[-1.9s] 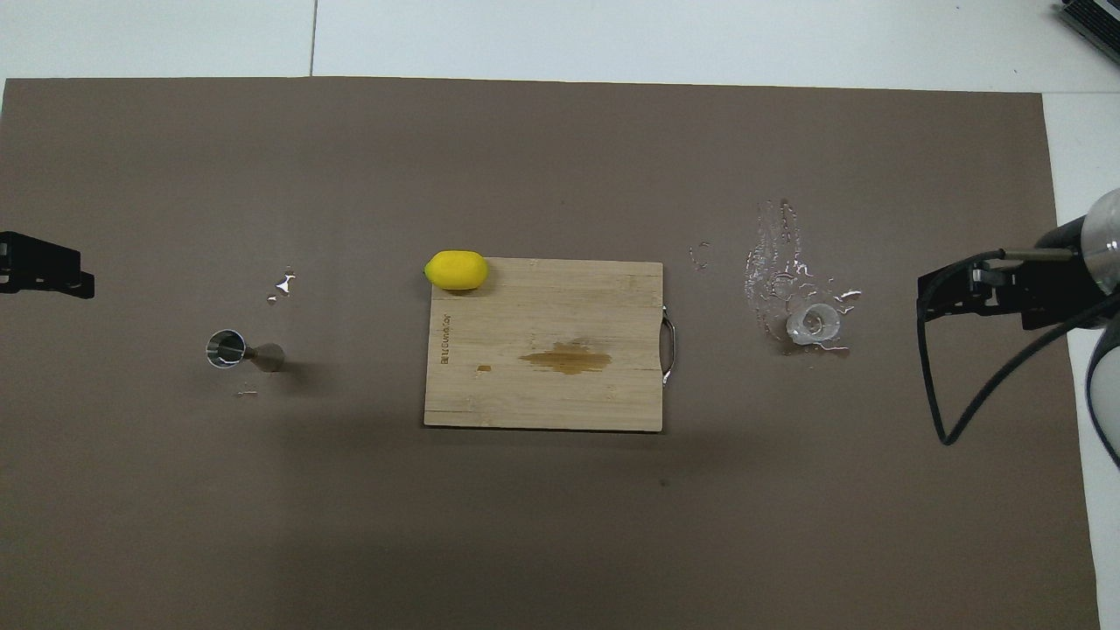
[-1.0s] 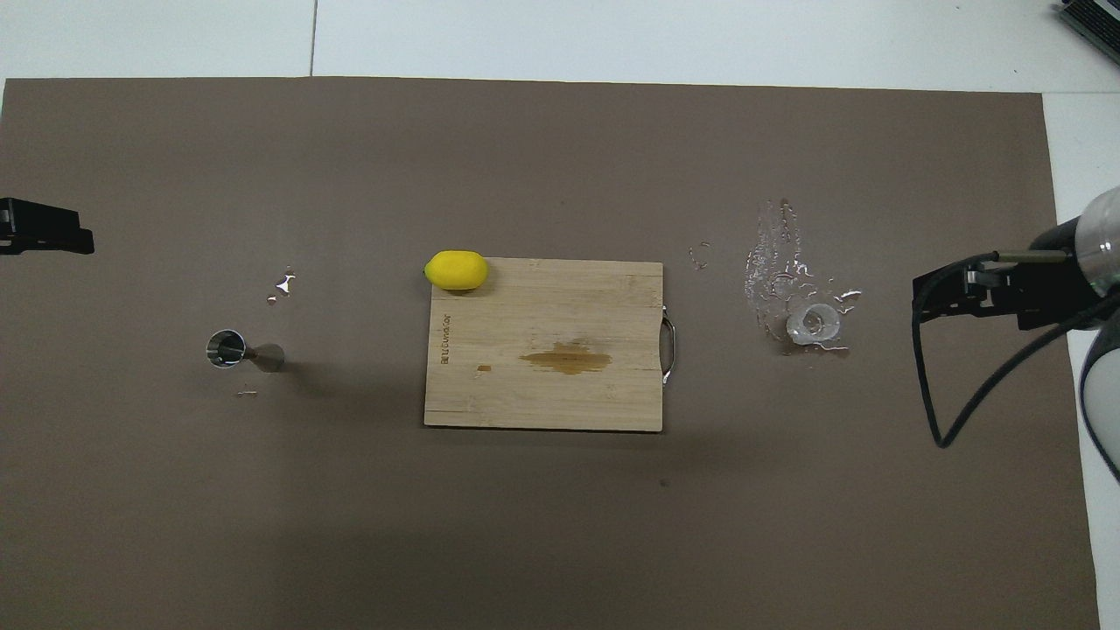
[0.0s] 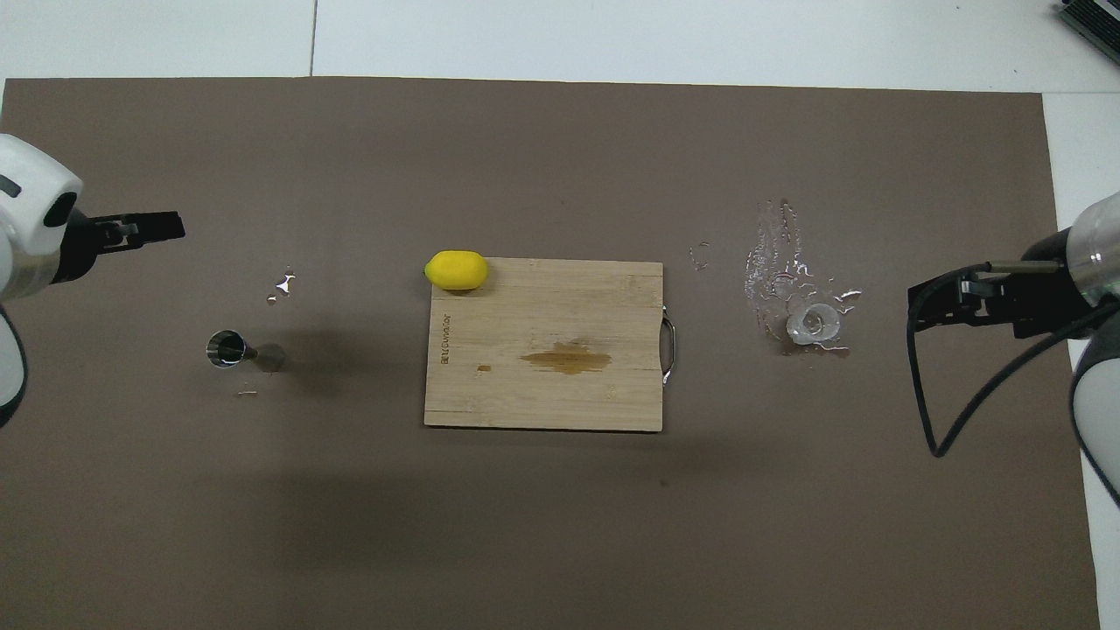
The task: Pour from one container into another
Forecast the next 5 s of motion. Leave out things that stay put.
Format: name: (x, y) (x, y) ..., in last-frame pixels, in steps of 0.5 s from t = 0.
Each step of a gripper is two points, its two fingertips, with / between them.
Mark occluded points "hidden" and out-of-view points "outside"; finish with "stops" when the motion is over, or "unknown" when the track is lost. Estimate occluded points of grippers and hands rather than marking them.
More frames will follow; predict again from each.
robot's left gripper: (173, 224)/(96, 237) (253, 261)/(180, 266) (274, 292)/(200, 293) (243, 291)/(188, 280) (242, 312)/(219, 274) (231, 346)/(232, 290) (208, 388)/(206, 320) (235, 391)/(227, 325) (232, 392)/(224, 326) (232, 389)/(225, 328) (229, 379)/(223, 336)

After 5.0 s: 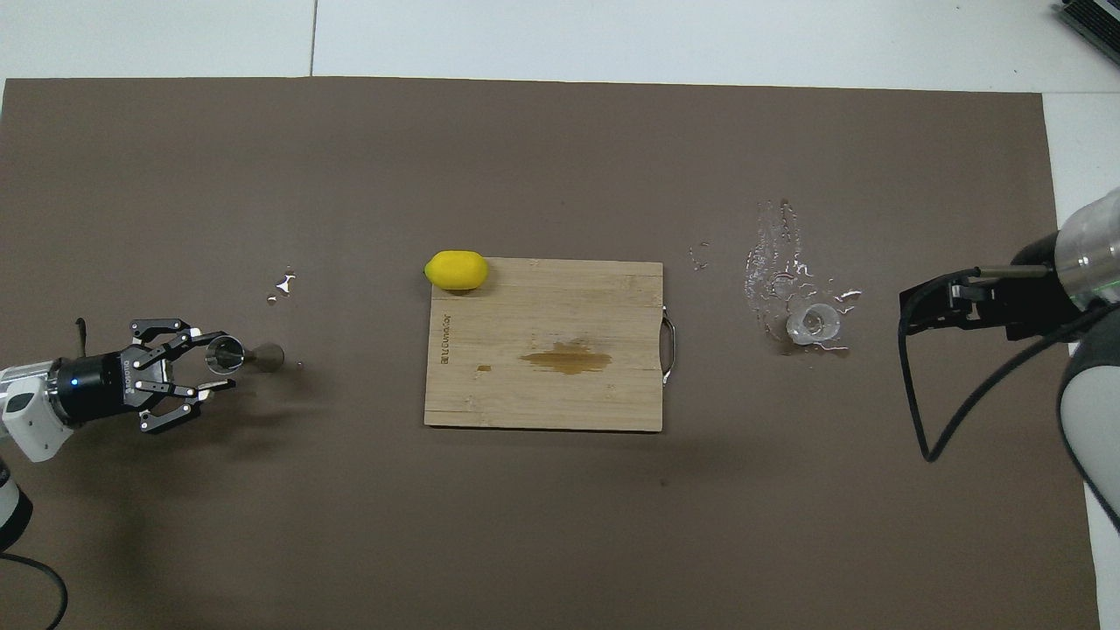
steel jigger: (243, 355) (245, 357) (254, 354) (305, 347) (445, 345) (543, 352) (591, 357) stops
robot's left gripper: (229, 380)/(222, 335) (228, 374)/(223, 339) (244, 367)/(241, 332) (324, 352)/(326, 315) (432, 361)/(432, 324) (548, 368)/(541, 331) (602, 373)/(589, 337) (604, 377)/(591, 342) (598, 393)/(573, 330) (571, 372)/(543, 310) (497, 362)/(477, 295)

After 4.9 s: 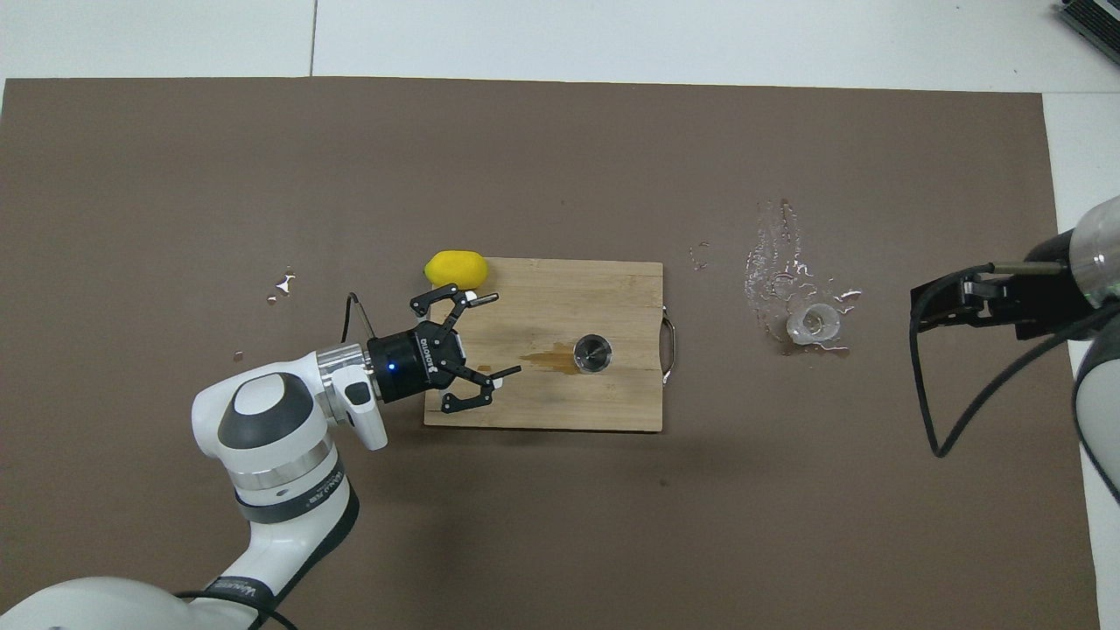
robot's left gripper: (514, 361)/(493, 295) (412, 387)/(406, 319) (303, 391)/(314, 324) (210, 365)/(229, 298) (114, 314)/(129, 239) (50, 293)/(50, 212) (44, 285)/(0, 215) (68, 268)/outside (91, 261)/(5, 251) (95, 264)/(10, 255) (89, 272)/(3, 264)
robot's right gripper: (1018, 327)/(920, 321) (1018, 327)/(920, 321) (1018, 327)/(920, 321) (1019, 327)/(920, 321) (1023, 325)/(924, 318) (1006, 335)/(928, 289) (933, 343)/(891, 279) (886, 336)/(866, 273) (853, 353)/(839, 294) (826, 364)/(816, 307) (817, 359)/(810, 306)

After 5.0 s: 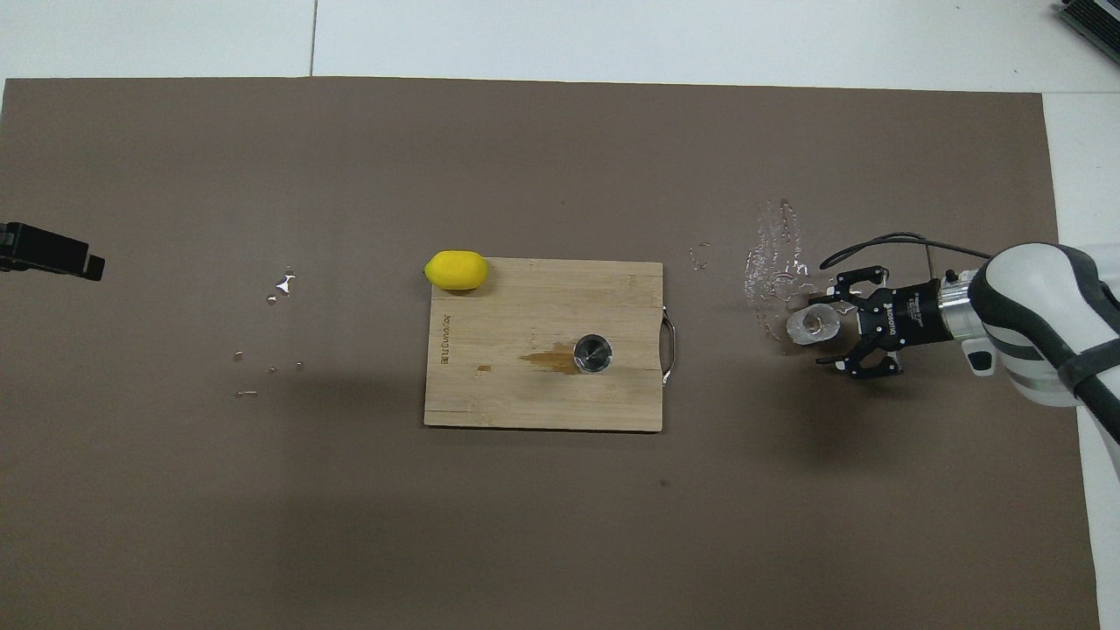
small clear glass: (812, 324) (812, 325) (799, 317) (756, 308) (668, 306) (637, 322) hidden hidden (635, 327) hidden hidden
robot's left gripper: (88, 274)/(2, 267) (93, 288)/(5, 284) (87, 288)/outside (78, 292)/outside (79, 301)/outside (92, 293)/(1, 297) (113, 291)/(22, 297) (125, 292)/(34, 296) (110, 292)/(13, 294) stops
robot's right gripper: (816, 358)/(809, 307) (808, 345)/(805, 313) (778, 330)/(774, 294) (721, 325)/(717, 288) (665, 327)/(664, 289) (636, 343)/(631, 305) (629, 350)/(617, 313) (632, 350)/(616, 315) (636, 349)/(617, 316) (640, 351)/(623, 317) (633, 362)/(622, 325)

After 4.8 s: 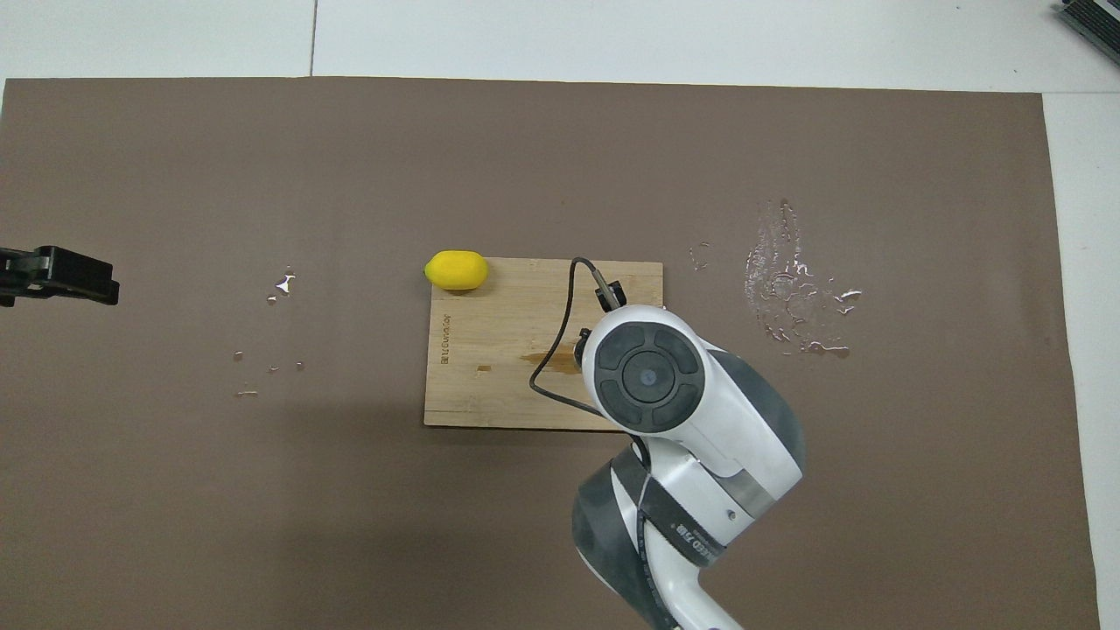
small clear glass: hidden (621, 345) (707, 316) (792, 317) (814, 329) (819, 333) (819, 333) (819, 333) (819, 333) hidden (819, 333)
robot's right gripper: (632, 362)/(620, 326) (640, 355)/(633, 318) (719, 336)/(714, 300) (786, 335)/(782, 301) (811, 347)/(806, 315) (821, 354)/(821, 319) (850, 358)/(853, 307) (876, 357)/(863, 294) (810, 375)/(762, 327) (843, 344)/(774, 327) (996, 301)/(905, 284)

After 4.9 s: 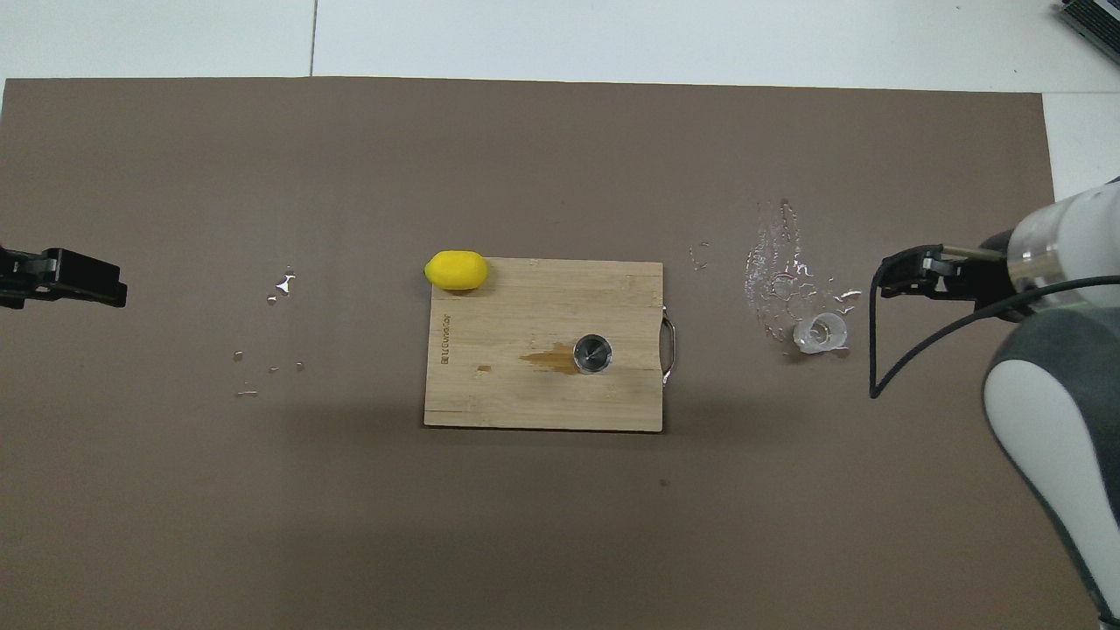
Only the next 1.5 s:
robot's right gripper: (975, 306)/(888, 288) (1030, 305)/(931, 294) (1013, 313)/(916, 304) (1011, 315)/(915, 307)

